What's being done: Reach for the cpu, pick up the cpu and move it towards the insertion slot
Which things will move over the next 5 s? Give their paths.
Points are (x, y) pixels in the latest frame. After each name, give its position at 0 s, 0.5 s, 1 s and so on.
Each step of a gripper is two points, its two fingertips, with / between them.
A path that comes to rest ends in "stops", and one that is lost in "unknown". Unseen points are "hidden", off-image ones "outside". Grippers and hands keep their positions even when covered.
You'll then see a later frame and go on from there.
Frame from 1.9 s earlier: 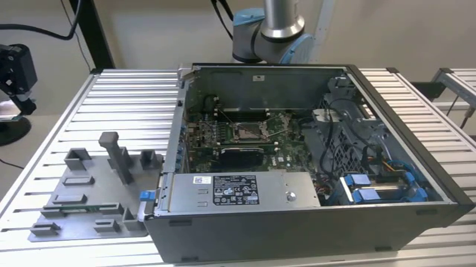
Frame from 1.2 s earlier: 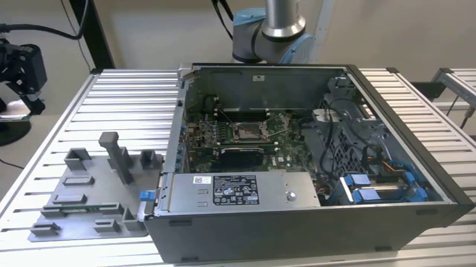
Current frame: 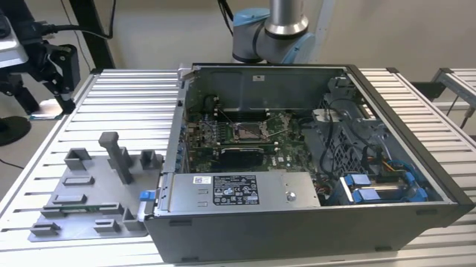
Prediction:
square silver CPU chip: (48, 110) (61, 109) (73, 109) (88, 109) (98, 108) (104, 108) (109, 108) (115, 108) (122, 107) (131, 107) (140, 107)
gripper: (53, 111)/(53, 111) (66, 111)/(66, 111) (80, 111)/(80, 111) (94, 111)/(94, 111) (105, 111)/(105, 111) (110, 111)/(110, 111) (114, 111)/(114, 111) (120, 110)/(120, 110) (126, 110)/(126, 110) (135, 110)/(135, 110) (143, 110)/(143, 110)

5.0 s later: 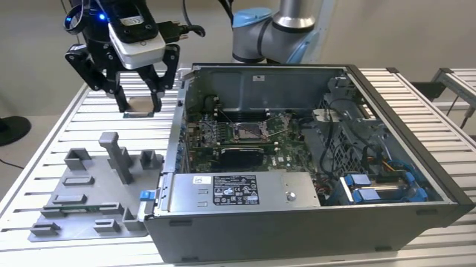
square silver CPU chip: (140, 107) (149, 107) (159, 107) (168, 106) (181, 106) (194, 105) (207, 105) (219, 105) (232, 105) (244, 105) (251, 104)
gripper: (143, 110)/(143, 110) (153, 110)/(153, 110) (162, 110)/(162, 110) (171, 110)/(171, 110) (183, 110)/(183, 110) (196, 110)/(196, 110) (208, 110)/(208, 110) (221, 110)/(221, 110) (233, 110)/(233, 110) (245, 109)/(245, 109) (254, 109)/(254, 109)

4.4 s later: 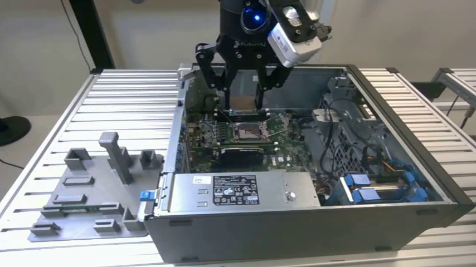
square silver CPU chip: (242, 105) (250, 104) (257, 104) (264, 103) (270, 103) (270, 103) (270, 103) (270, 101) (269, 98) (268, 96) (267, 93)
gripper: (242, 110)/(242, 110) (252, 109)/(252, 109) (261, 109)/(261, 109) (268, 109)/(268, 109) (270, 109)/(270, 109) (270, 109)/(270, 109) (270, 109)/(270, 109) (269, 107)/(269, 107) (268, 105)/(268, 105) (268, 101)/(268, 101) (267, 99)/(267, 99)

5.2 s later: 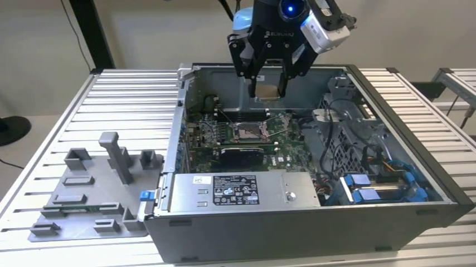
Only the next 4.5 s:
square silver CPU chip: (267, 92) (266, 90) (265, 88) (265, 86) (264, 83) (262, 79) (261, 76) (259, 72) (258, 70) (257, 68)
gripper: (267, 98)/(267, 98) (266, 95)/(266, 95) (265, 93)/(265, 93) (265, 91)/(265, 91) (264, 88)/(264, 88) (262, 84)/(262, 84) (260, 80)/(260, 80) (259, 76)/(259, 76) (258, 73)/(258, 73) (257, 71)/(257, 71)

